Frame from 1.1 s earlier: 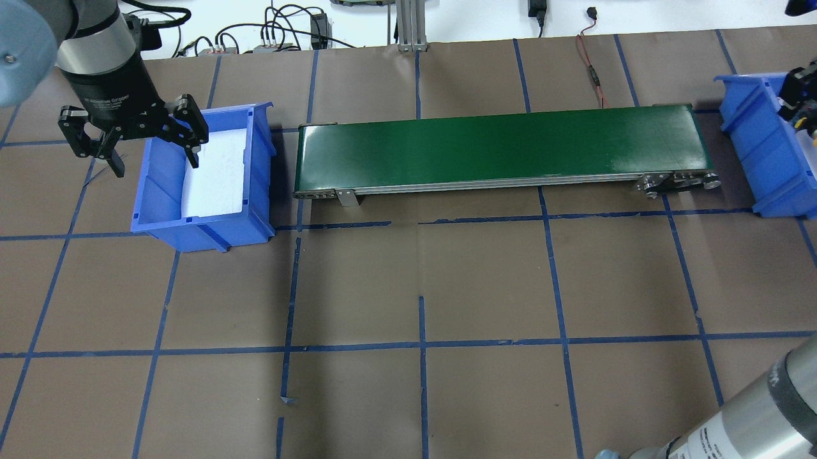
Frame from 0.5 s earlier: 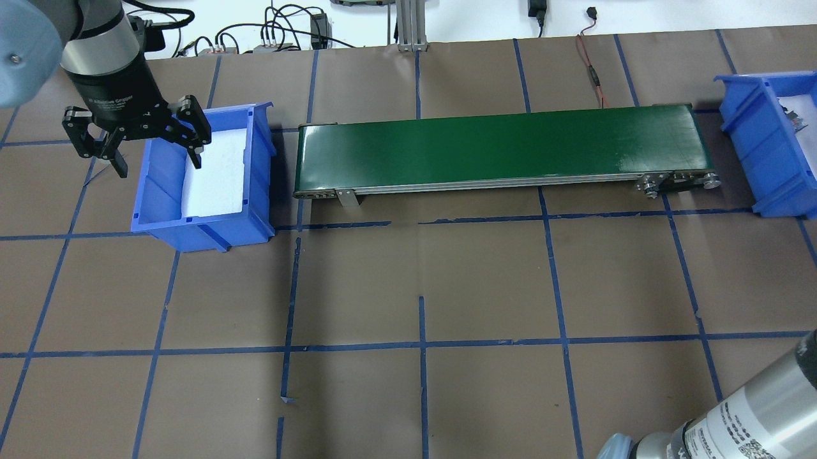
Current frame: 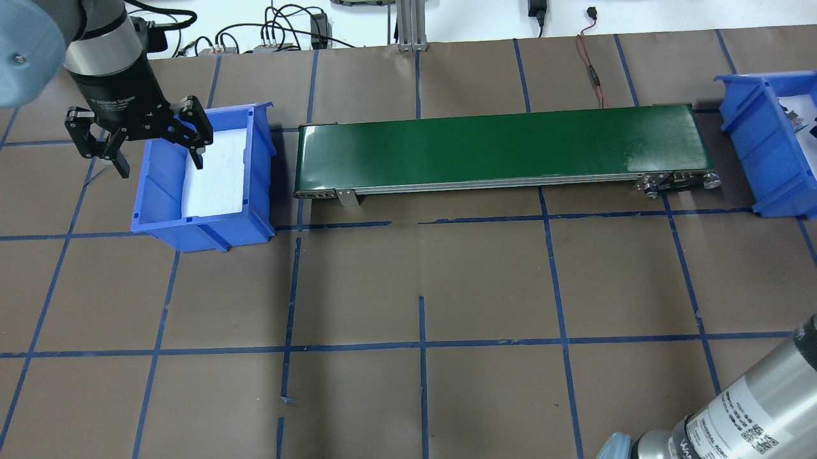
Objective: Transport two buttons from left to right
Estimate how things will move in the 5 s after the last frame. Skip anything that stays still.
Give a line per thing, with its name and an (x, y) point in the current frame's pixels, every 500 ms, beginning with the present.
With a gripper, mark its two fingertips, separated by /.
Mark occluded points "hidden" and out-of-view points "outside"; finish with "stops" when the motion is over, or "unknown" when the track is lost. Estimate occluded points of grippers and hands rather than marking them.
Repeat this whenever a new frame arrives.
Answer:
robot's right gripper: outside (804, 136)/outside (791, 139)/(806, 131) (793, 139)/(809, 132) (796, 141)/(812, 133) (797, 145)/(813, 137) (799, 147)/(815, 140) (795, 150)/outside outside outside (692, 33)/(735, 8)

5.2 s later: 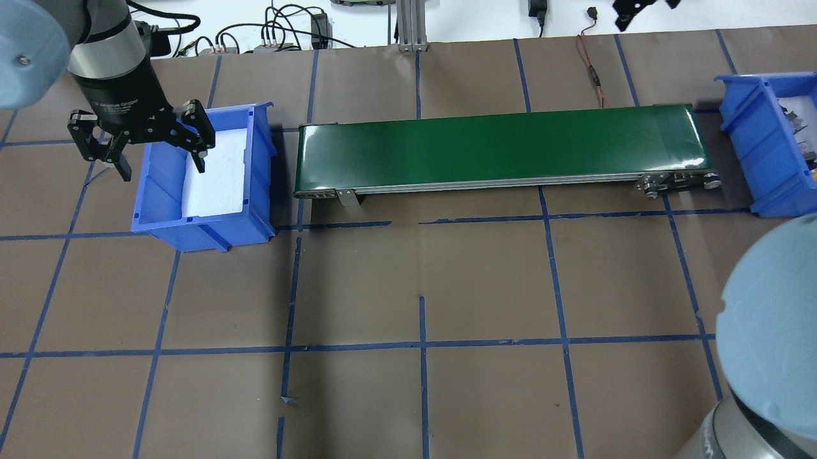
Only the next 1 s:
robot's left gripper: (133, 177)/(200, 169) (133, 178)/(200, 170) (166, 170)/(230, 163)
robot's right gripper: (622, 25)/(669, 4) (530, 49)/(585, 35) (540, 100)/(604, 94)

